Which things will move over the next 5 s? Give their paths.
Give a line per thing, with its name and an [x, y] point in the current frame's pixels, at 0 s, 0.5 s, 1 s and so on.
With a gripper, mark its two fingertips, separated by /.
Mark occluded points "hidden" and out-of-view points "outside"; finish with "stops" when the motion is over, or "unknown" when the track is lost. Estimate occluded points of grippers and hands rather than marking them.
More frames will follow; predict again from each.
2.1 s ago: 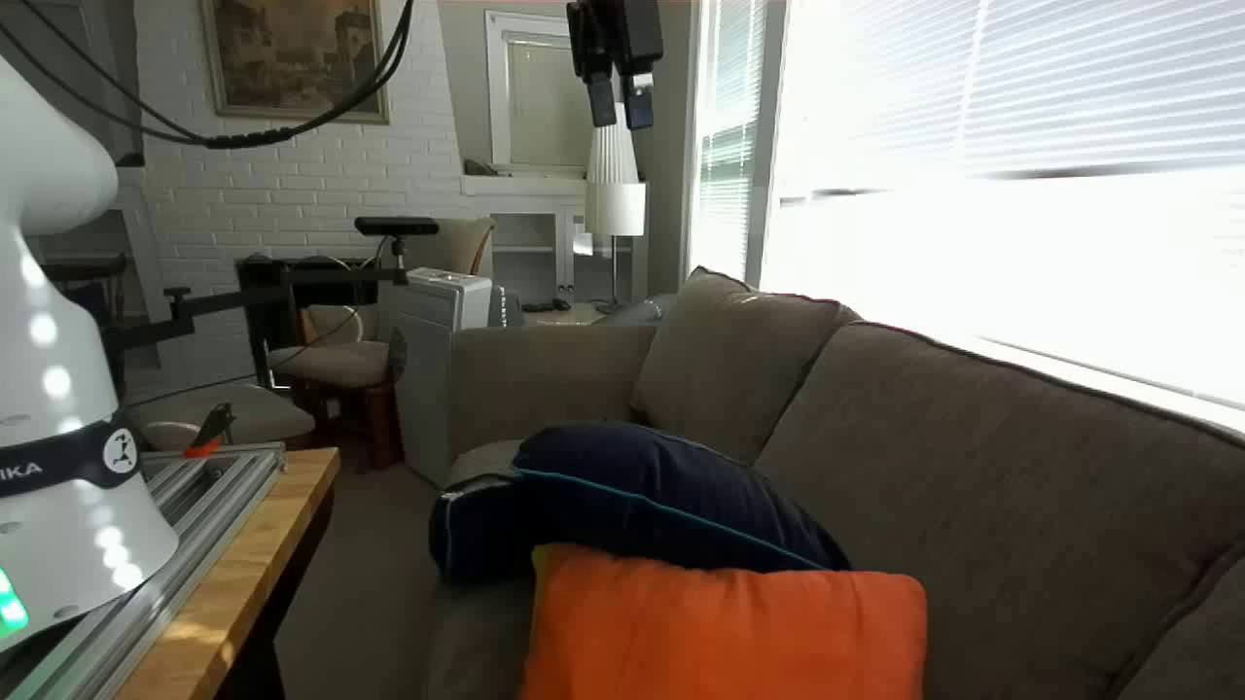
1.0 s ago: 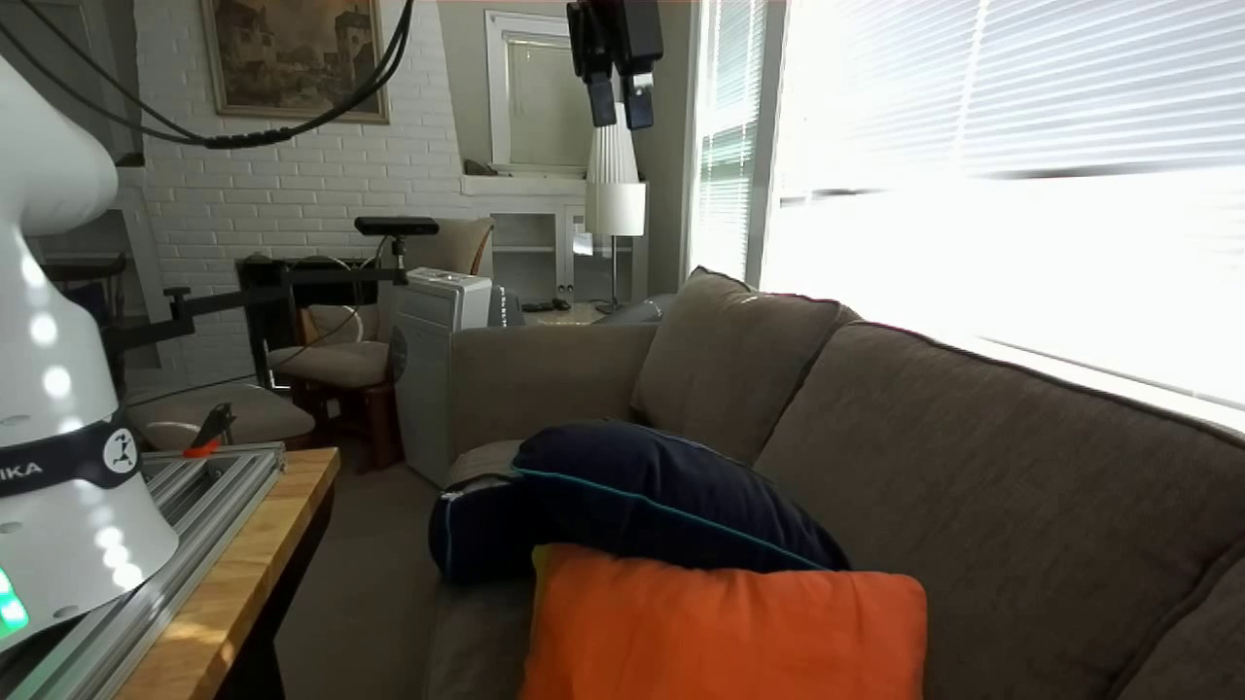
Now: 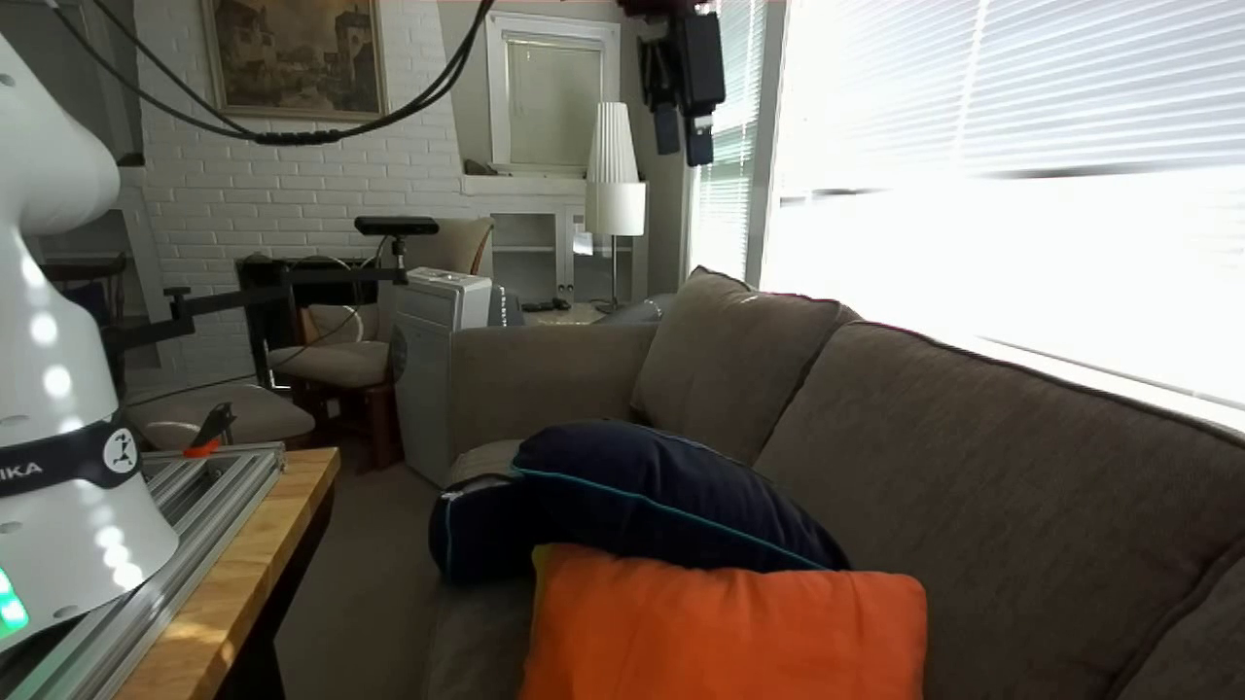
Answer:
gripper: [701, 164]/[672, 155] [734, 261]/[700, 244] [730, 312]/[696, 290] [771, 370]/[731, 349] [784, 392]/[744, 369] [786, 390]/[745, 367] [773, 425]/[730, 400] [784, 466]/[743, 435] [778, 495]/[753, 447] [720, 511]/[710, 458] [688, 484]/[686, 435]

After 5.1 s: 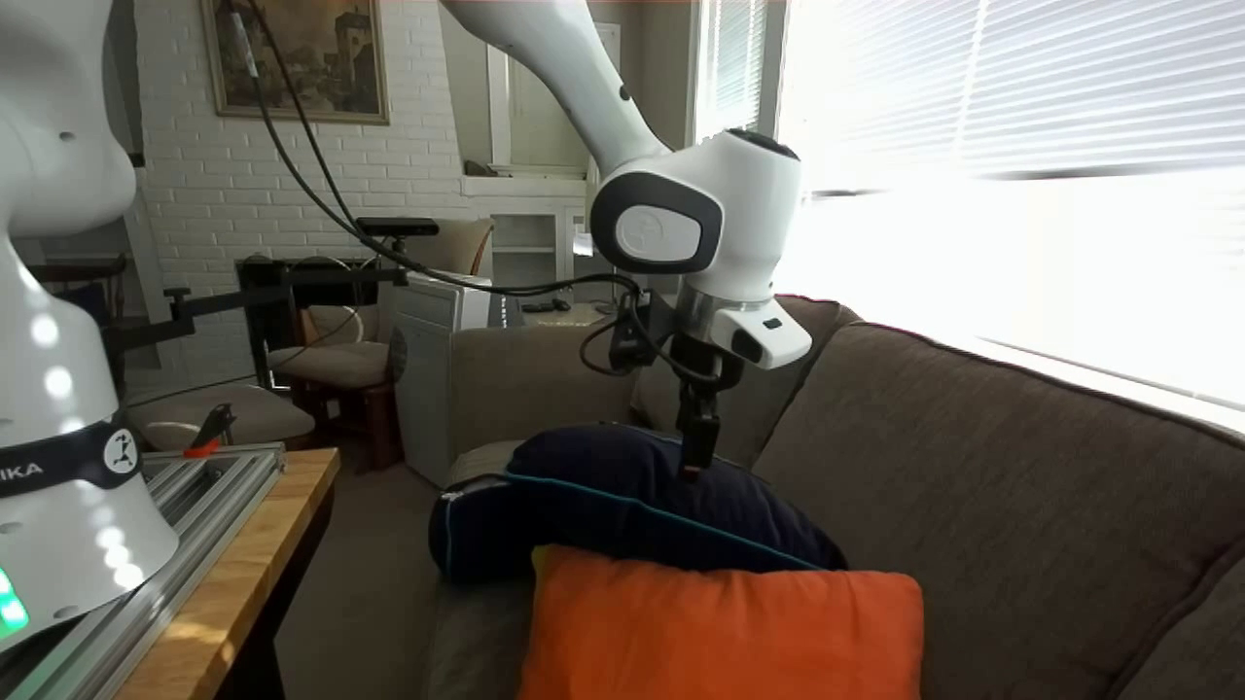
navy square pillow with teal piping: [667, 535] [666, 535] [669, 537] [677, 540] [681, 539] [685, 536] [698, 514] [716, 475] [744, 424] [773, 369] [749, 334]
gripper: [685, 480]/[684, 433] [657, 492]/[659, 444] [643, 522]/[647, 472] [676, 530]/[677, 486] [696, 511]/[695, 493] [707, 498]/[706, 495] [731, 423]/[730, 421] [739, 359]/[738, 358] [753, 283]/[752, 284] [750, 194]/[750, 196] [704, 142]/[707, 146]

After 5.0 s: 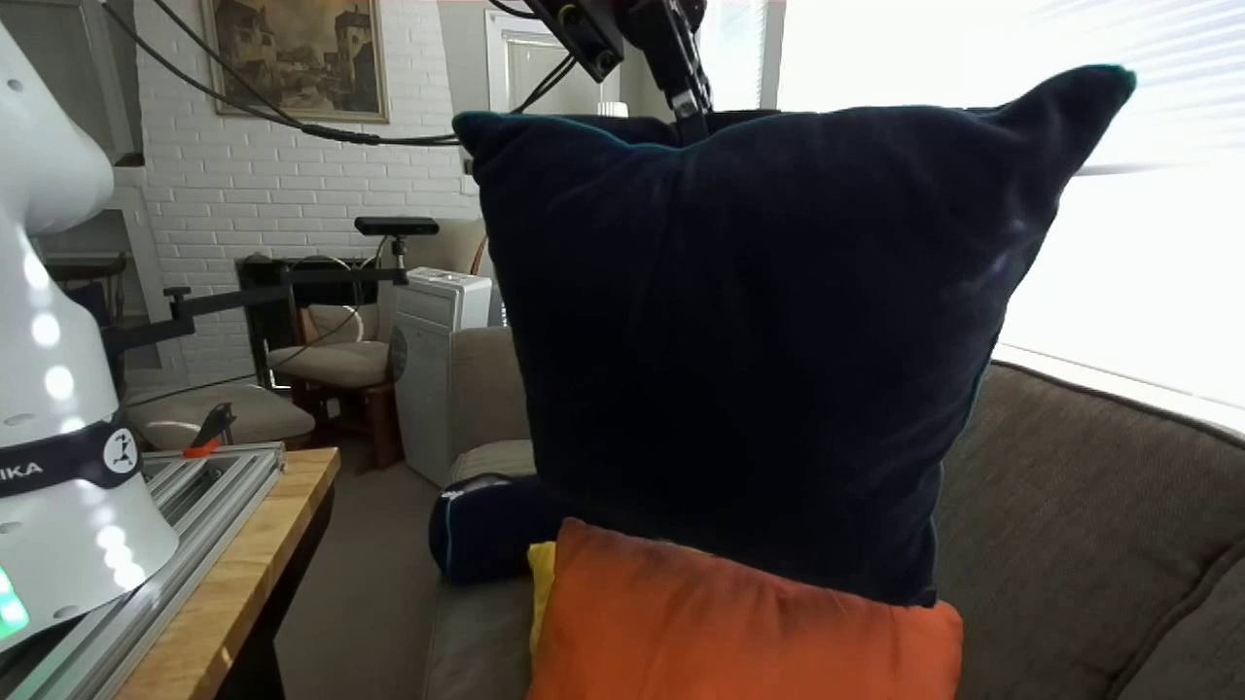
navy square pillow with teal piping: [749, 334] [762, 326] [775, 318] [787, 315] [793, 337] [791, 354] [787, 360] [782, 356] [773, 358] [763, 359] [693, 401]
gripper: [704, 142]/[707, 146] [635, 124]/[639, 127] [691, 128]/[693, 131] [788, 171]/[786, 173] [786, 212]/[783, 212] [769, 232]/[765, 232] [764, 255]/[761, 254] [765, 252]/[762, 251] [747, 261]/[744, 260] stops

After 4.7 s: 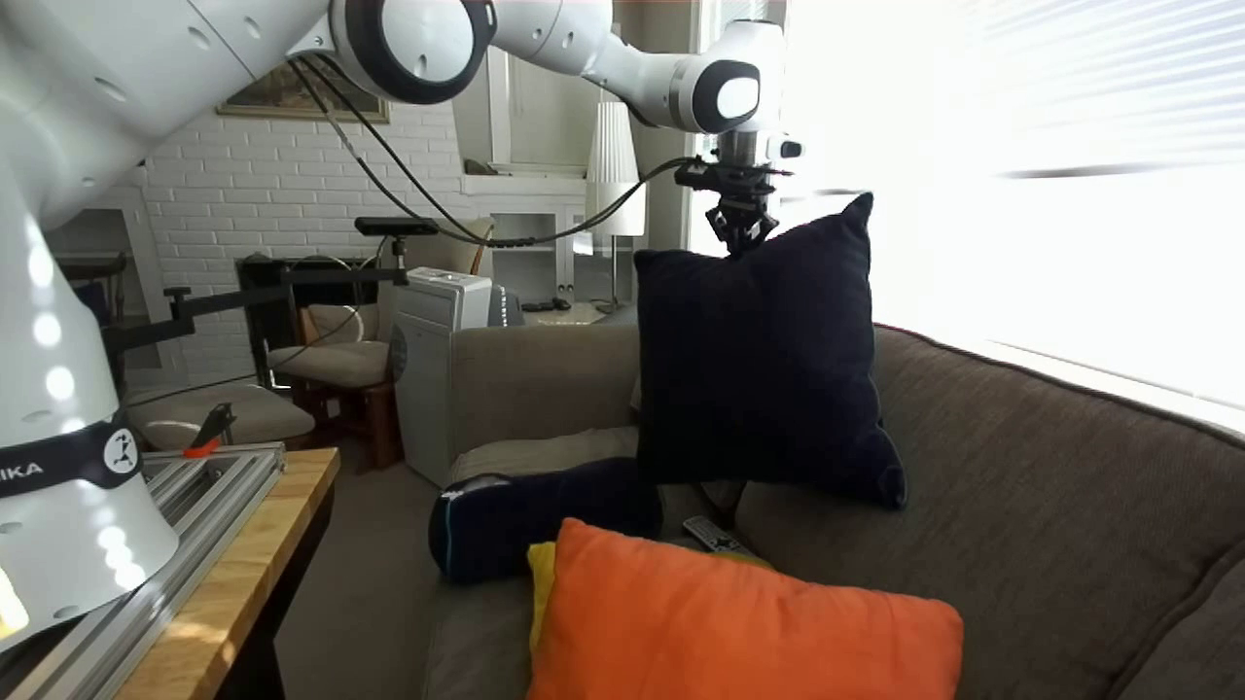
navy square pillow with teal piping: [761, 360] [658, 421] [584, 484] stops
gripper: [740, 268]/[737, 267] [756, 265]/[737, 260] [773, 258]/[736, 248] [772, 258]/[735, 248] [776, 263]/[735, 252] [788, 287]/[752, 273] [788, 323]/[765, 307] [767, 388]/[754, 369] [745, 405]/[736, 386] [700, 395]/[686, 389] [685, 426]/[666, 433]

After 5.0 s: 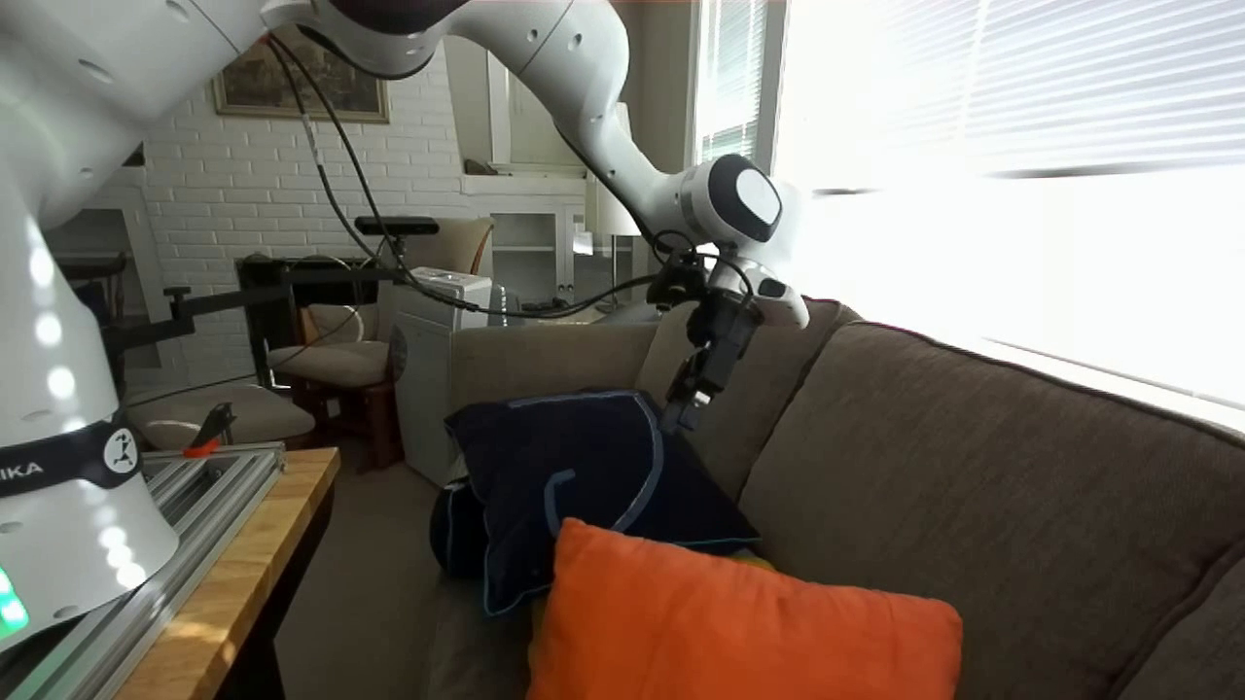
orange pillow: [741, 649] [741, 649] [741, 649] [739, 651] [737, 649] [733, 630] [729, 612] [728, 581] [738, 504] [749, 426] [757, 369]
gripper: [685, 426]/[666, 433] [743, 474]/[723, 475] [763, 498]/[741, 491] [712, 559]/[696, 548] [670, 587]/[663, 577] [665, 587]/[663, 582] [694, 525]/[693, 524] [704, 430]/[703, 431] [725, 324]/[724, 326] [745, 262]/[744, 265] [757, 233]/[755, 235]

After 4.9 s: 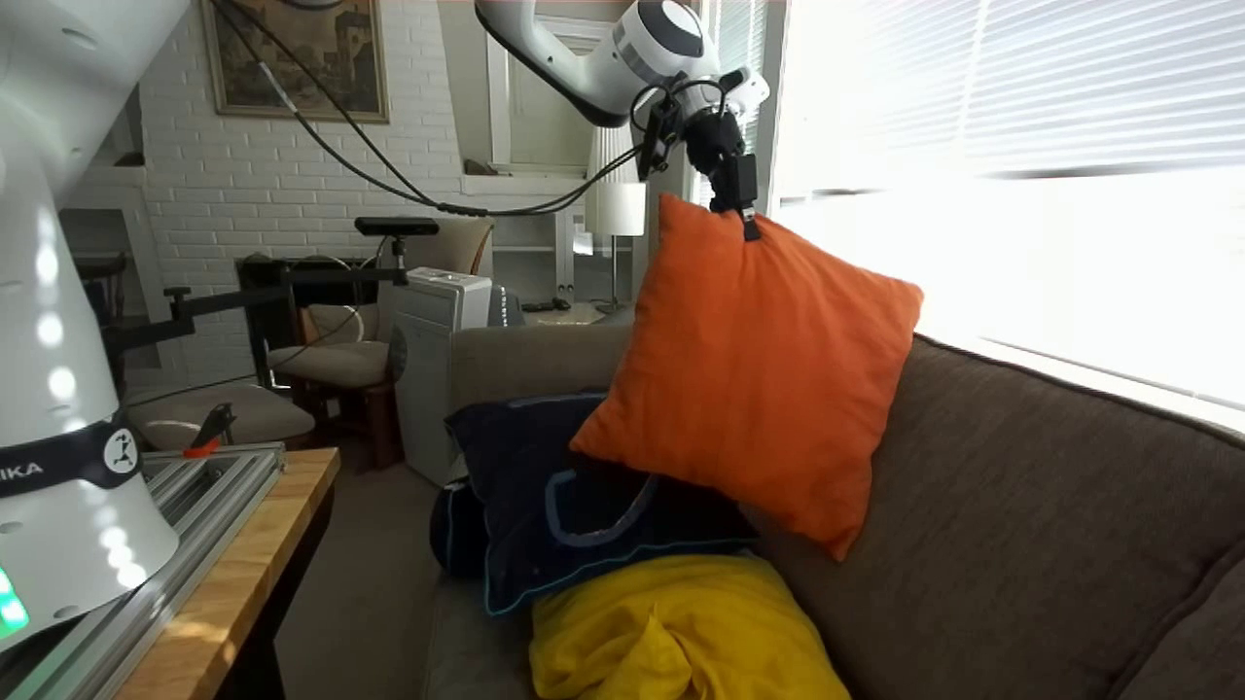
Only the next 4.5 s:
gripper: [753, 237]/[752, 239] [766, 230]/[764, 232] [756, 220]/[753, 223] [760, 252]/[756, 254] [782, 259]/[776, 263] [792, 245]/[767, 262] [805, 193]/[770, 223] [806, 202]/[771, 234] [805, 260]/[768, 285] [797, 330]/[768, 342]

